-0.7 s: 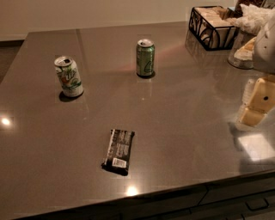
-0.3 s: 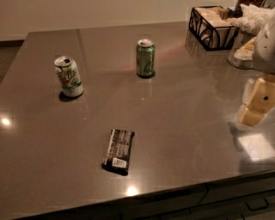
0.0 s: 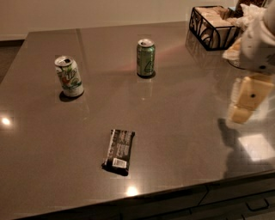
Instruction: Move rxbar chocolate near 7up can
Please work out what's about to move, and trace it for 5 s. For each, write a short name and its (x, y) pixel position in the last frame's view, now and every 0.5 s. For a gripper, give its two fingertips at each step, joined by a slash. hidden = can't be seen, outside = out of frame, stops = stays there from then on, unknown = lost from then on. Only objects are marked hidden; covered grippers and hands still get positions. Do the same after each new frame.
black rxbar chocolate bar: (119, 152) (119, 152) (119, 152) (119, 152) (119, 152) (119, 152) (119, 152) (118, 152) (118, 153) (116, 148) (112, 131)
robot gripper: (223, 56)/(233, 126) (185, 62)/(204, 124) (158, 71)/(188, 126) (136, 82)/(178, 130) (114, 93)/(168, 135) (102, 106)/(160, 145) (89, 120)/(151, 157) (96, 128)/(143, 156) (103, 136)/(135, 155) (108, 136)/(128, 150) (108, 121)/(122, 136)

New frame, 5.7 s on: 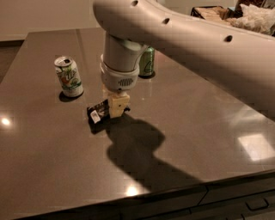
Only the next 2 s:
black rxbar chocolate bar: (107, 110) (105, 98) (102, 93) (101, 93) (103, 95)
robot gripper: (108, 100)/(115, 118) (108, 91)/(110, 108) (105, 87)/(105, 103) (102, 85)/(102, 102) (102, 83)/(102, 102)

